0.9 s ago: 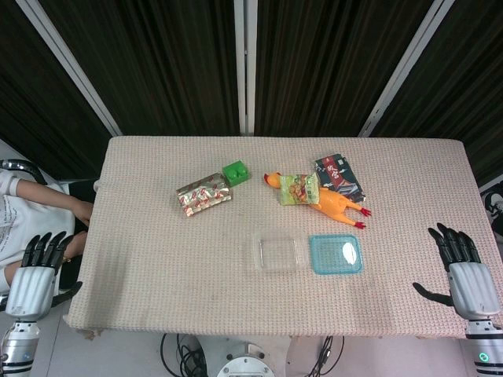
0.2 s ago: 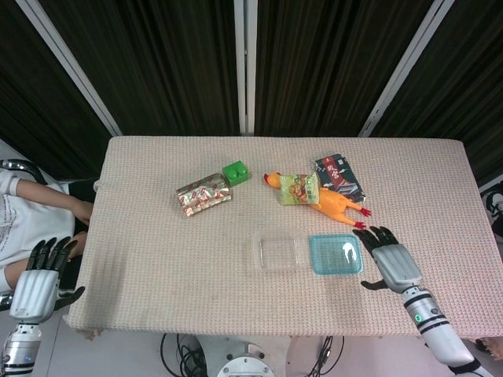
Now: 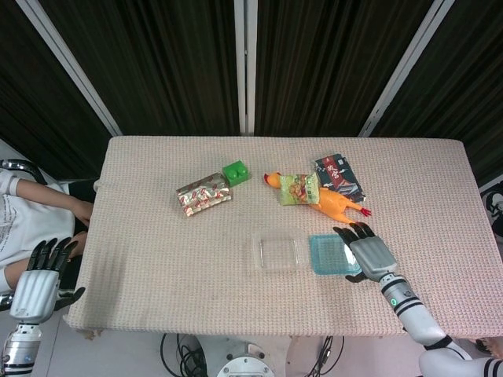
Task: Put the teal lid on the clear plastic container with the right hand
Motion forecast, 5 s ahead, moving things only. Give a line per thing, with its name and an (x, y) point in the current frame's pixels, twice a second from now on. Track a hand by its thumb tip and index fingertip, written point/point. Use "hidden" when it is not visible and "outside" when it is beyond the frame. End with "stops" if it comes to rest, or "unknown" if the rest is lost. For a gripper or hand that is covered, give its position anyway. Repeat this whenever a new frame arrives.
teal plastic lid: (336, 254) (336, 254) (334, 253) (330, 249) (295, 251) (280, 254) stops
right robot hand: (346, 276)/(333, 228) (335, 276)/(322, 229) (332, 274)/(321, 227) (328, 271)/(316, 223) (298, 273)/(280, 224) (280, 275)/(263, 226) (279, 273)/(262, 224) stops

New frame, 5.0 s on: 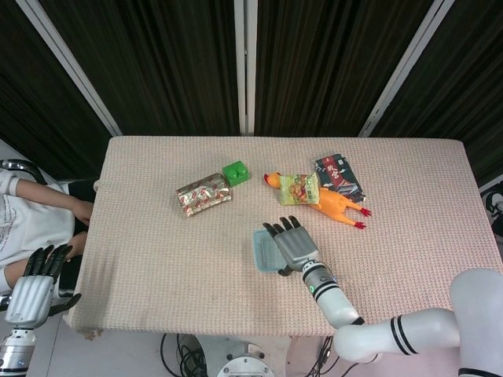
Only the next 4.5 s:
left robot hand: (80, 294)/(72, 246) (80, 295)/(72, 246) (79, 295)/(71, 247) (80, 296)/(72, 247) (81, 295)/(72, 247) (82, 295)/(73, 246) (81, 295)/(72, 247) (81, 295)/(72, 246) (82, 291)/(73, 242) (83, 283)/(73, 235)
right robot hand: (278, 272)/(263, 224) (277, 278)/(257, 229) (277, 305)/(249, 258) (281, 306)/(253, 259) (282, 307)/(254, 261) (280, 282)/(259, 234) (272, 273)/(251, 228) (273, 274)/(253, 229) (292, 268)/(278, 219) (348, 258)/(348, 207)

